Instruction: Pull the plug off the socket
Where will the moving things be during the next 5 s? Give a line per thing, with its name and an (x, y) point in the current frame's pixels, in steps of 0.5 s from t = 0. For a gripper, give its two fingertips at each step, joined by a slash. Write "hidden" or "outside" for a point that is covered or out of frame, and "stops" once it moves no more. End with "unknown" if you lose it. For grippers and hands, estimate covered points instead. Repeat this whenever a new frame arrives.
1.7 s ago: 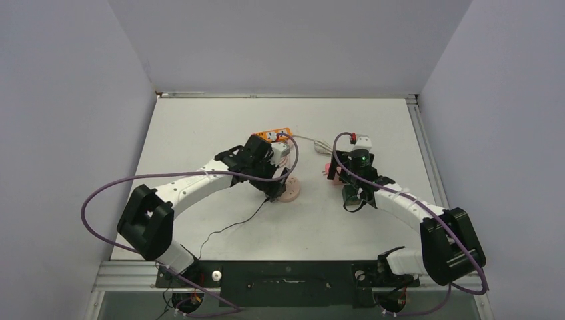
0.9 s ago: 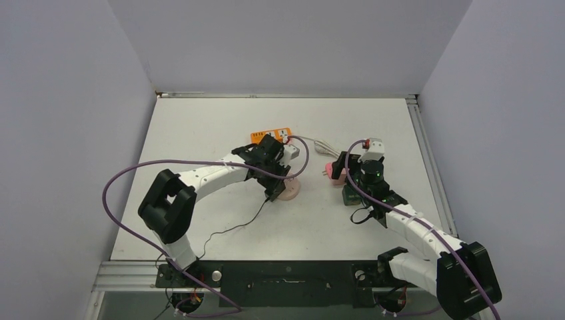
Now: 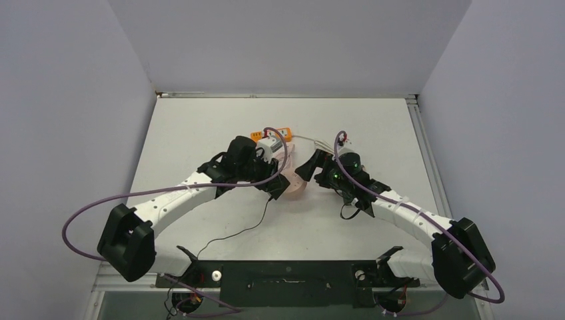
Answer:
robot's right gripper: (296, 171)/(314, 176) (292, 169)/(306, 177) (296, 172)/(301, 176) (294, 173)/(300, 176) (294, 174)/(301, 175) (297, 173)/(304, 175) stops

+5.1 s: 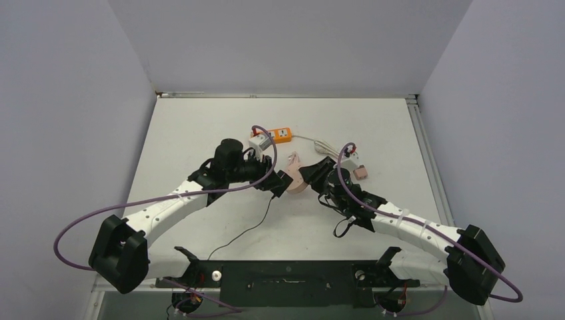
black power adapter plug: (281, 184) (281, 183) (283, 183) (283, 183) (283, 183) (283, 184) (283, 182) (276, 175) (267, 176) (259, 183) (257, 193)
round pink socket: (297, 179) (297, 179) (298, 178) (298, 178) (298, 179) (299, 179) (301, 179) (304, 179) (307, 176) (309, 177) (311, 179)
robot's left gripper: (279, 178)/(283, 181) (279, 178)/(283, 180) (280, 177)/(283, 179) (281, 177)/(285, 180) (280, 178)/(284, 181) (281, 178)/(284, 181) (282, 178)/(286, 181) (277, 170)/(281, 173) (263, 171)/(268, 173) (258, 178)/(264, 180) (251, 177)/(273, 182)
robot's right gripper: (301, 170)/(307, 174) (302, 169)/(307, 173) (302, 169)/(308, 172) (303, 168)/(309, 172) (304, 169)/(309, 173) (304, 170)/(310, 173) (305, 170)/(311, 173) (311, 171)/(317, 175) (313, 164)/(319, 167) (308, 164)/(319, 166) (309, 161)/(332, 163)

